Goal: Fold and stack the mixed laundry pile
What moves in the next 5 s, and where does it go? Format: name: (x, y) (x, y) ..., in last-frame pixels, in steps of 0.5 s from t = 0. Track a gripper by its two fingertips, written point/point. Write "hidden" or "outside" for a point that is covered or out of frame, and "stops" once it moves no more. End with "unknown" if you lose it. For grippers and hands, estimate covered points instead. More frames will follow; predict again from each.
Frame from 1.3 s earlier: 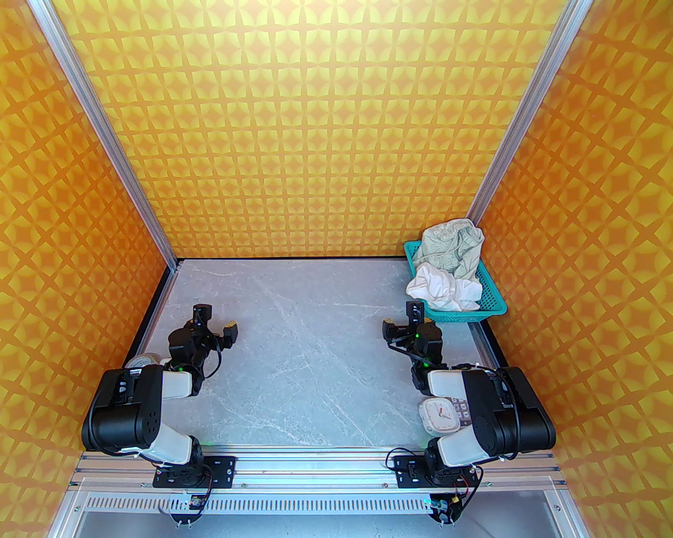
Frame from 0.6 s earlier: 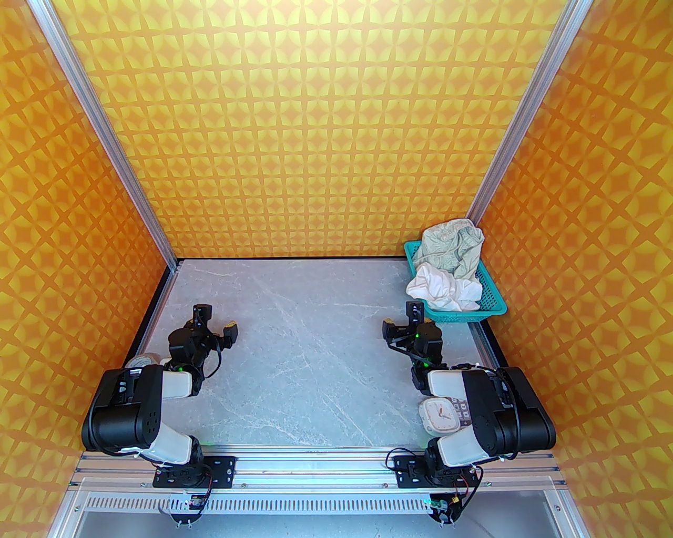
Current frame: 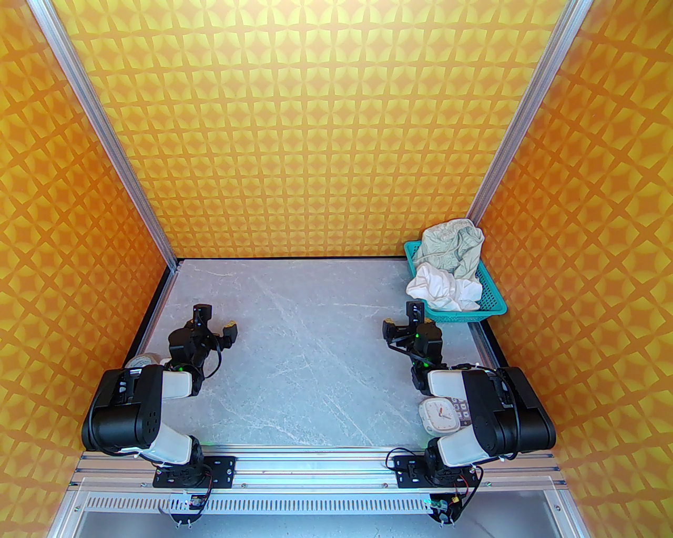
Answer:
white t-shirt: (444, 288) (444, 288) (444, 288) (444, 288) (444, 289) (442, 287) (412, 276) (359, 292) (312, 340) stops
left gripper: (197, 320)/(233, 322) (226, 315)/(256, 321) (256, 310)/(279, 320) (280, 306)/(298, 320) (280, 307)/(298, 322) (280, 308)/(297, 323) (279, 307)/(295, 322) (275, 307)/(291, 323) (274, 317)/(289, 333) (308, 355)/(307, 373) (306, 348)/(302, 360)
right gripper: (388, 319)/(426, 318) (402, 302)/(431, 303) (416, 284)/(436, 287) (427, 271)/(440, 276) (431, 281)/(438, 285) (435, 281)/(439, 284) (426, 243)/(429, 243) (385, 240)/(389, 236) (333, 308)/(338, 302) (348, 364)/(353, 353) (331, 376)/(336, 364)

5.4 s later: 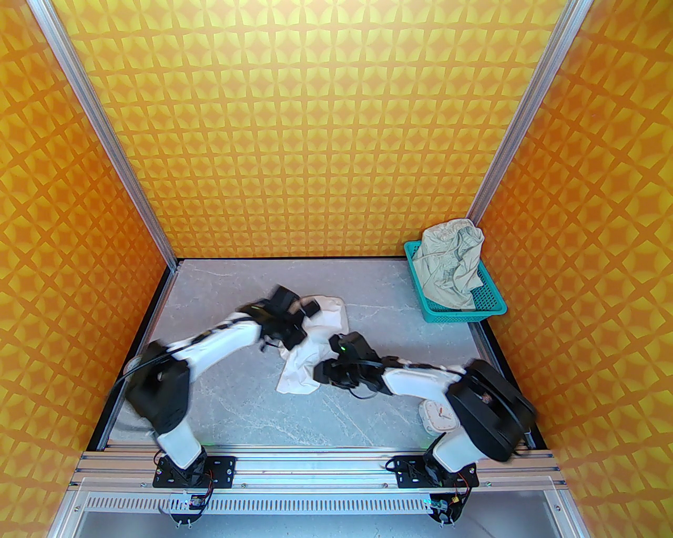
white t-shirt: (313, 342) (309, 328) (307, 317) (300, 315) (304, 336) (312, 362) (311, 348) (309, 321) stops
left gripper: (301, 338)/(297, 345) (265, 304)/(265, 308) (227, 273)/(231, 276) (197, 247)/(202, 251) (215, 279)/(220, 285) (244, 325)/(250, 334) (265, 318)/(269, 324) (259, 294)/(264, 301) (236, 331)/(245, 340) (231, 345)/(239, 352) (233, 349)/(237, 353)
right gripper: (316, 379)/(320, 368) (350, 325)/(354, 318) (390, 276)/(393, 273) (445, 252)/(450, 249) (423, 294)/(428, 289) (381, 352)/(386, 343) (356, 329)/(360, 323) (356, 303)/(362, 296) (390, 342)/(400, 334) (399, 354)/(406, 348) (398, 353)/(403, 350)

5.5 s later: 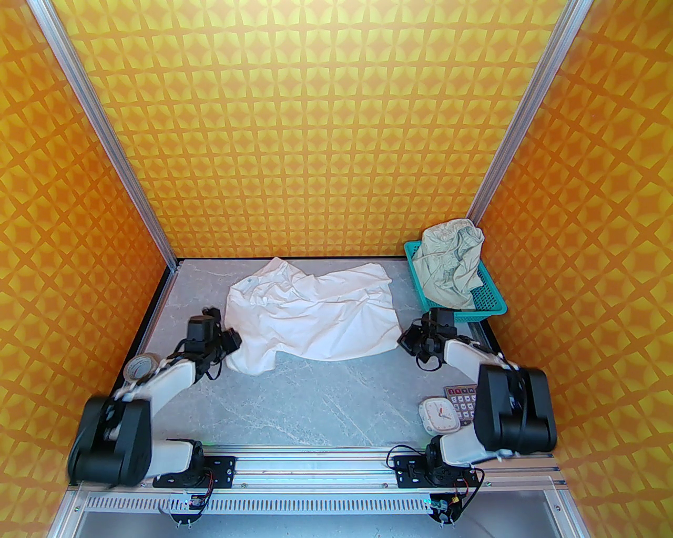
white t-shirt: (309, 314) (289, 297) (295, 312) (308, 271) (299, 261) (304, 288) (310, 315) (312, 326) (312, 326) (313, 324) (316, 313)
left gripper: (234, 338)/(239, 343) (181, 259)/(187, 262) (165, 192)/(172, 195) (196, 198)/(201, 201) (194, 261)/(199, 266) (220, 292)/(226, 298) (247, 323)/(253, 330) (240, 348)/(251, 355) (231, 368)/(243, 374) (233, 365)/(241, 369) (221, 330)/(225, 334)
right gripper: (397, 342)/(402, 338) (445, 265)/(450, 261) (453, 219)/(458, 215) (426, 216)/(430, 213) (414, 265)/(419, 260) (394, 300)/(399, 294) (374, 336)/(379, 328) (390, 360)/(399, 352) (407, 375)/(419, 377) (408, 375)/(417, 378) (427, 338)/(431, 334)

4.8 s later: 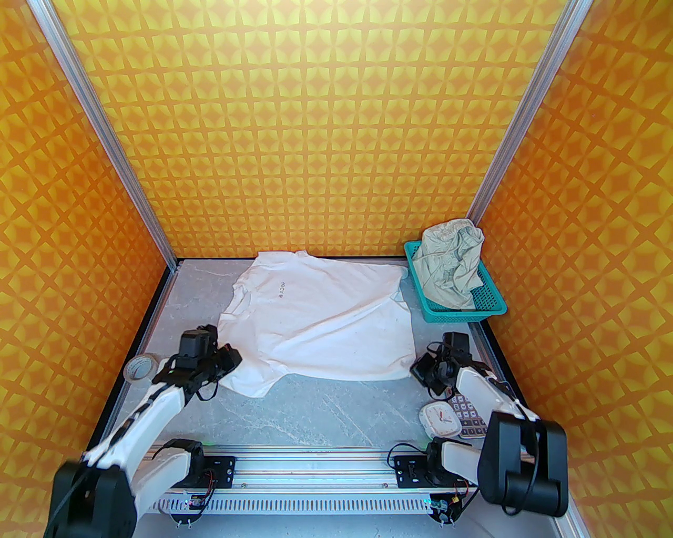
white t-shirt: (313, 323) (321, 299) (305, 310) (315, 212) (307, 245) (301, 326) (301, 326) (301, 326) (305, 335) stops
left gripper: (233, 356)/(238, 360) (202, 291)/(207, 294) (191, 199)/(197, 202) (165, 147)/(171, 150) (179, 229)/(187, 235) (218, 356)/(231, 366) (244, 317)/(252, 326) (254, 310)/(260, 317) (257, 293)/(261, 301) (260, 282)/(265, 288) (253, 276)/(258, 282)
right gripper: (410, 370)/(414, 367) (451, 289)/(456, 285) (460, 223)/(465, 219) (466, 155)/(472, 150) (436, 241)/(443, 236) (409, 353)/(421, 346) (375, 337)/(383, 328) (385, 353)/(390, 348) (393, 378)/(399, 373) (384, 339)/(390, 331) (374, 325)/(380, 318)

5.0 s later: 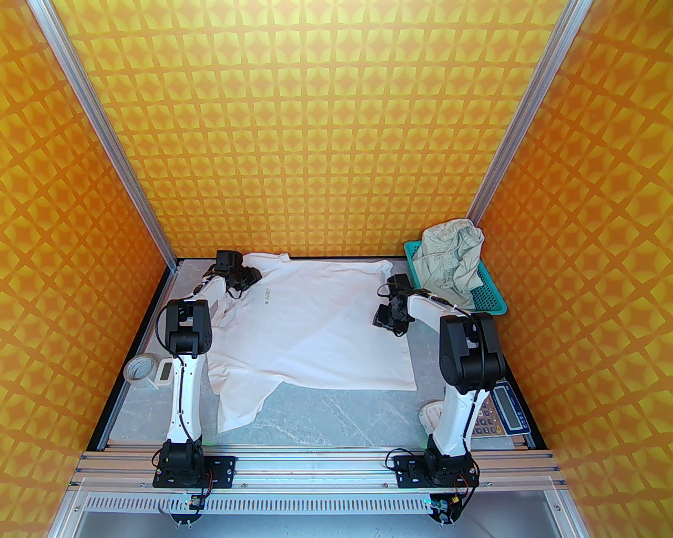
white t-shirt: (304, 332) (304, 332) (304, 332) (304, 332) (304, 332) (304, 332) (304, 331) (305, 328) (308, 321) (308, 315) (308, 309)
left gripper: (253, 276)/(258, 282) (243, 313)/(250, 320) (228, 380)/(238, 389) (223, 370)/(229, 377) (223, 384)/(233, 392) (224, 389)/(232, 395) (225, 392)/(230, 397) (229, 374)/(233, 377) (227, 354)/(232, 357) (225, 337)/(229, 340) (223, 323)/(227, 326)
right gripper: (374, 325)/(380, 318) (322, 361)/(327, 351) (278, 407)/(277, 397) (290, 399)/(288, 389) (363, 377)/(369, 366) (386, 377)/(395, 376) (403, 382)/(414, 394) (409, 381)/(413, 384) (410, 355)/(413, 353) (406, 339)/(410, 336) (401, 327)/(405, 323)

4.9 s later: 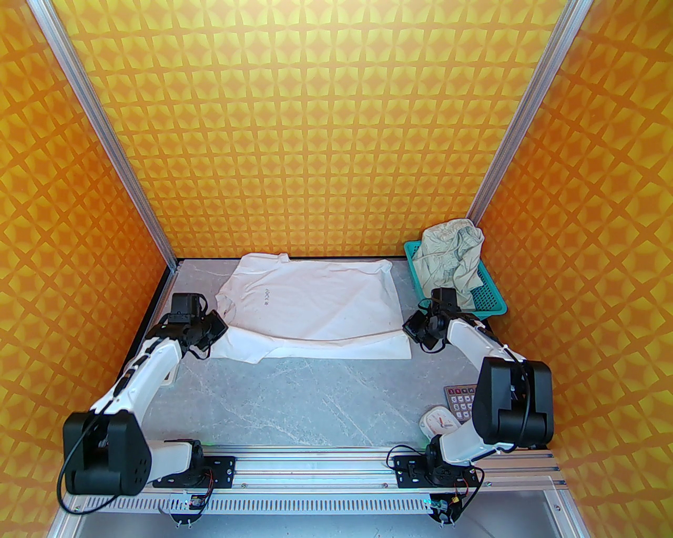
left gripper: (223, 325)/(227, 328) (224, 315)/(227, 318) (226, 317)/(230, 320) (238, 324)/(244, 329) (249, 330)/(257, 336) (256, 333)/(264, 340) (260, 336)/(267, 343) (259, 341)/(263, 345) (263, 322)/(267, 325) (261, 310)/(267, 314) (233, 317)/(241, 325)
right gripper: (403, 329)/(406, 326) (396, 317)/(400, 314) (393, 306)/(397, 303) (361, 315)/(366, 309) (336, 322)/(341, 315) (338, 323)/(342, 316) (339, 324)/(343, 317) stops

